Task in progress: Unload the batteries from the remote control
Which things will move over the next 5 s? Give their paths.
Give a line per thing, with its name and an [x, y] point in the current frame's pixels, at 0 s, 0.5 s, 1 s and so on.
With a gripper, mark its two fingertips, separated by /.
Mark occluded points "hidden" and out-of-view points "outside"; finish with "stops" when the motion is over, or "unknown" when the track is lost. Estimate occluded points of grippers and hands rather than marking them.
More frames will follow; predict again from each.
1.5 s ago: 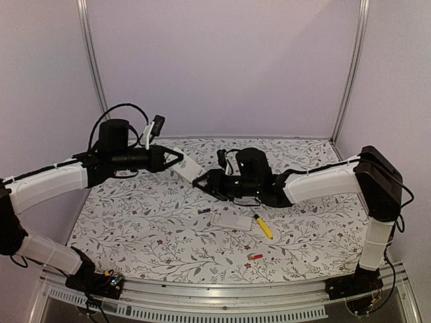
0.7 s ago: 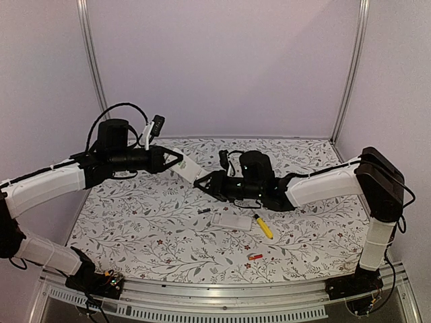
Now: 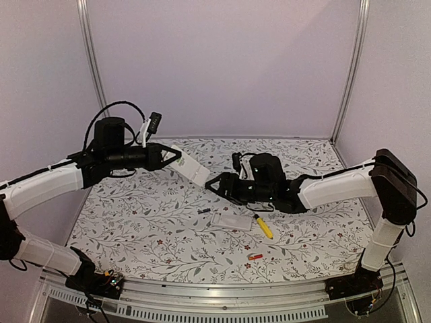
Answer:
white remote control: [188, 166] [190, 169] [191, 171] [191, 173] [191, 175] [190, 170] [192, 169] [193, 189] [195, 227] [199, 231] [200, 236]
small white battery cover: [201, 176] [203, 180] [205, 183] [205, 185] [205, 186] hidden hidden [269, 201] hidden [269, 201] hidden
orange battery: hidden hidden hidden hidden hidden [205, 182] [207, 181] [208, 200] [210, 239] [214, 242] [214, 244]
black battery: hidden hidden hidden hidden hidden [202, 180] [204, 179] [205, 198] [207, 237] [210, 240] [211, 242]
robot's left gripper: [178, 154]/[180, 154] [183, 158]/[184, 158] [184, 159]/[186, 159] [186, 161]/[187, 162] [185, 163]/[187, 164] [184, 160]/[186, 160] [184, 158]/[186, 159] [185, 168]/[187, 168] [188, 215]/[189, 214] [194, 218]/[195, 217] [193, 222]/[199, 220]
robot's right gripper: [207, 185]/[218, 191] [204, 173]/[217, 179] [203, 179]/[216, 185] [203, 181]/[215, 187] [203, 182]/[212, 187] [215, 191]/[223, 195] [225, 195]/[235, 199] [255, 178]/[267, 182] [259, 211]/[272, 210] [261, 226]/[273, 223] [263, 229]/[269, 227]

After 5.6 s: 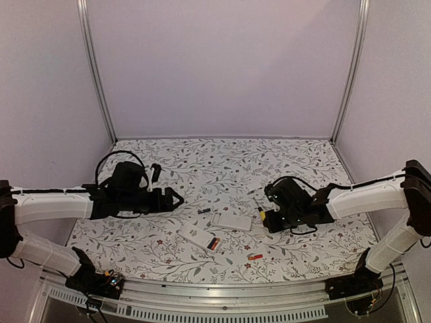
yellow screwdriver: [263, 216] [231, 197] [217, 210] [217, 211] [215, 204] [210, 189] [207, 180] [206, 178] [207, 178] [215, 180] [227, 183]
robot's left gripper: [165, 203]/[183, 200] [191, 185]/[198, 188] [204, 186]/[204, 188] [205, 187]/[205, 188] [204, 189]/[204, 189] [191, 167]/[191, 167] [185, 160]/[185, 160] [185, 160]/[185, 160] [187, 160]/[187, 160] [187, 161]/[187, 161] [185, 181]/[193, 177]
robot's right gripper: [265, 222]/[268, 222] [236, 206]/[237, 205] [223, 218]/[223, 217] [222, 218]/[223, 217] [222, 217]/[223, 216] [225, 190]/[229, 186] [211, 175]/[212, 174] [208, 176]/[208, 175] [207, 178]/[207, 178] [206, 179]/[206, 179] [225, 183]/[226, 183]

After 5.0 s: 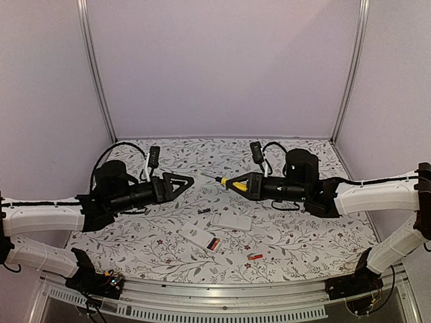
yellow screwdriver: [228, 183] [240, 221] [242, 230] [242, 235] [240, 238] [240, 239] [239, 240] [233, 248] [228, 254] [237, 241] [236, 241]
orange battery: [215, 245] [215, 245] [215, 245] [215, 245] [215, 245] [214, 246] [212, 247] [214, 257] [215, 266] stops
robot's left gripper: [184, 184]/[193, 180] [170, 219]/[190, 219] [171, 224]/[191, 227] [174, 226]/[193, 230] [177, 226]/[193, 230] [180, 226]/[194, 230] [181, 226]/[195, 230] stops
robot's right gripper: [227, 185]/[229, 185] [241, 223]/[243, 222] [241, 232]/[243, 231] [241, 237]/[243, 236] [240, 240]/[242, 239] [240, 240]/[242, 239] [240, 241]/[242, 240] [235, 253]/[236, 252] [231, 256]/[233, 255] [236, 243]/[238, 242] [234, 243]/[237, 242]

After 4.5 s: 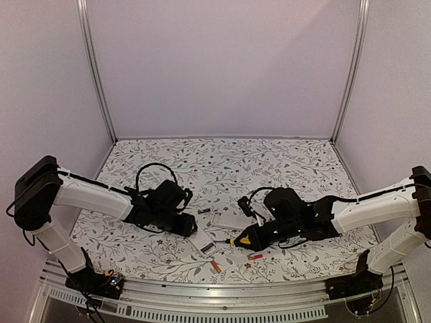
yellow screwdriver: [237, 241] [236, 241] [235, 242] [232, 244] [222, 241] [228, 245] [230, 248] [228, 247] [225, 244] [214, 248] [215, 248]
robot's right gripper: [236, 243]/[238, 242] [234, 243]/[237, 242] [234, 244]/[236, 243] [232, 246]/[234, 245] [222, 242]/[224, 241] [228, 247]/[230, 246] [230, 250]/[232, 250] [228, 246]/[231, 245] [224, 247]/[227, 245] [210, 248]/[212, 247] [215, 240]/[217, 239]

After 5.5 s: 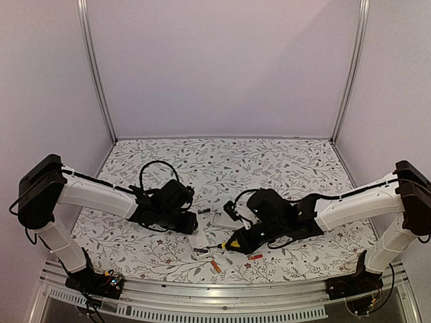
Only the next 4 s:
yellow screwdriver: [227, 246] [223, 249] [219, 249] [222, 245] [238, 235] [241, 241] [242, 250] stops
black battery: [200, 250] [194, 252] [183, 257] [167, 267] [159, 273] stops
red battery: [255, 257] [255, 257] [255, 257] [255, 257] [255, 257] [254, 262] [250, 274] [246, 279] [246, 279]
robot's left gripper: [184, 223]/[196, 226] [184, 223]/[196, 226] [185, 223]/[197, 226] [179, 222]/[198, 227] [166, 187]/[187, 188] [162, 196]/[181, 196] [159, 193]/[179, 192] [116, 163]/[132, 156] [84, 182]/[102, 174]
robot's right gripper: [228, 246]/[230, 245] [223, 250]/[225, 249] [220, 251]/[222, 250] [224, 237]/[225, 235] [241, 233]/[243, 232] [238, 238]/[245, 236] [232, 231]/[251, 226] [279, 159]/[299, 163] [346, 146]/[365, 155]

